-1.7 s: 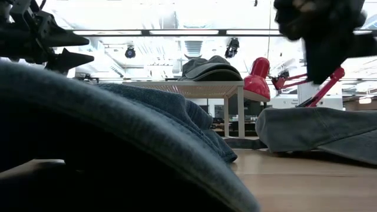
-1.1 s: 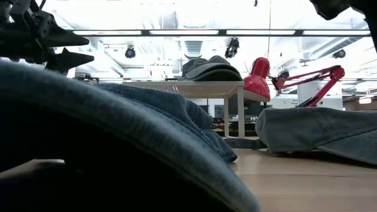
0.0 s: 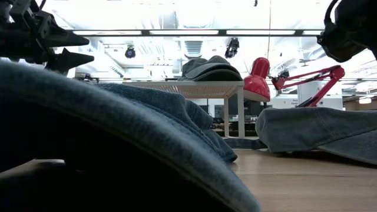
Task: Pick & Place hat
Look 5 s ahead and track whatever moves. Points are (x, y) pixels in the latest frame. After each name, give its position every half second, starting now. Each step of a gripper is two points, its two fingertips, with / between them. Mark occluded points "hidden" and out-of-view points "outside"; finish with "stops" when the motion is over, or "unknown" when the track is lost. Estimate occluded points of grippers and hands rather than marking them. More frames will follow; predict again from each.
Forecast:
gray baseball cap: (323, 133) (322, 135) (320, 137) (318, 134) (309, 105) (283, 19) (261, 2) (245, 8) (223, 25) (210, 40) (212, 48)
robot's right gripper: outside (344, 112)/(370, 122) (355, 173)/(370, 165) (346, 160)/(354, 157) (336, 98)/(336, 98) outside outside outside (215, 19)/(215, 19) (215, 38)/(215, 38) (216, 47)/(216, 47)

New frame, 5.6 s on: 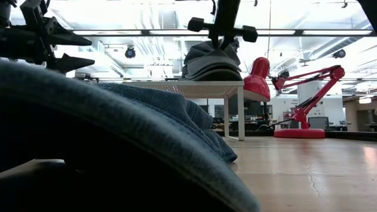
robot's left gripper: (93, 61)/(91, 44) (93, 61)/(91, 44) (93, 61)/(91, 44) (93, 61)/(91, 44) (93, 61)/(91, 44) (93, 61)/(91, 44) (93, 61)/(91, 44) (93, 62)/(91, 43) (95, 36)/(89, 16) (94, 48)/(94, 31) (59, 60)/(72, 49)
robot's right gripper: (217, 57)/(217, 57) (215, 56)/(219, 57) (209, 39)/(217, 41) (212, 37)/(219, 38) (220, 51)/(223, 51) (226, 64)/(228, 63) (223, 43)/(225, 43) (217, 24)/(218, 24) (231, 24)/(231, 24) (244, 7)/(245, 8) (260, 12)/(260, 14)

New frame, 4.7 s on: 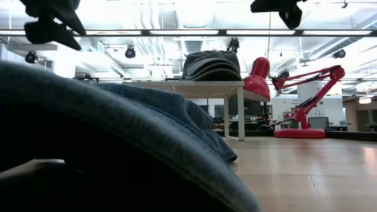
blue denim cap: hidden hidden hidden hidden hidden hidden hidden hidden (37, 54) (68, 31) (110, 11)
robot's left gripper: (85, 50)/(89, 36) (29, 73)/(47, 65) outside/(18, 80) outside/(7, 92) outside outside (8, 155)/(9, 155) (15, 114)/(15, 114) (26, 57)/(26, 57) outside outside
robot's right gripper: (251, 8)/(251, 10) (265, 15)/(265, 17) (266, 22)/(266, 24) (267, 25)/(267, 26) (267, 25)/(267, 27) stops

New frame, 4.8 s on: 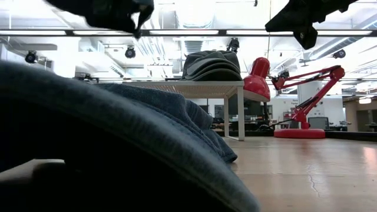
blue denim cap: (99, 8) (128, 15) (144, 34) (153, 60) (151, 66) (157, 71) stops
robot's left gripper: outside outside (151, 21)/(151, 21) (155, 45)/(155, 45) (157, 52)/(157, 52) (162, 60)/(162, 60) (165, 63)/(166, 63) (165, 60)/(170, 60) (163, 57)/(175, 56) (161, 53)/(176, 52) (157, 44)/(173, 41)

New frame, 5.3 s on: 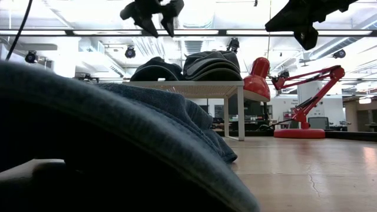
blue denim cap: hidden hidden hidden hidden hidden hidden hidden (101, 77) (115, 20) (147, 3) (163, 25)
robot's left gripper: (158, 36)/(172, 34) (151, 36)/(166, 23) (152, 48)/(174, 33) (144, 91)/(171, 86) (137, 113)/(163, 113) (128, 137)/(155, 139) (142, 144)/(151, 143) (123, 94)/(127, 94) (135, 4)/(137, 2) outside (164, 24)/(166, 23)
robot's right gripper: (266, 28)/(266, 29) (266, 28)/(266, 29) (266, 28)/(266, 30) (266, 29)/(266, 30) (270, 35)/(270, 36) (270, 35)/(270, 37) (271, 36)/(271, 37) (273, 40)/(273, 41) stops

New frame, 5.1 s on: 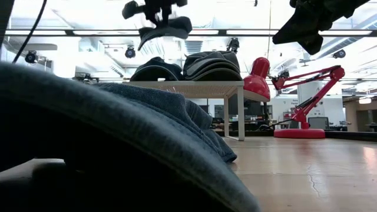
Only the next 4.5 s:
blue denim cap: (165, 31) (161, 51) (161, 55) (160, 57) (157, 57) (157, 57) (159, 61) (160, 62) stops
robot's left gripper: (165, 30)/(167, 29) (163, 50)/(165, 50) (163, 57)/(165, 57) (162, 56)/(165, 55) (160, 56)/(163, 55) (160, 56)/(163, 55) (160, 56)/(168, 55) (161, 50)/(174, 47) (165, 35)/(177, 30) (156, 18)/(169, 12)

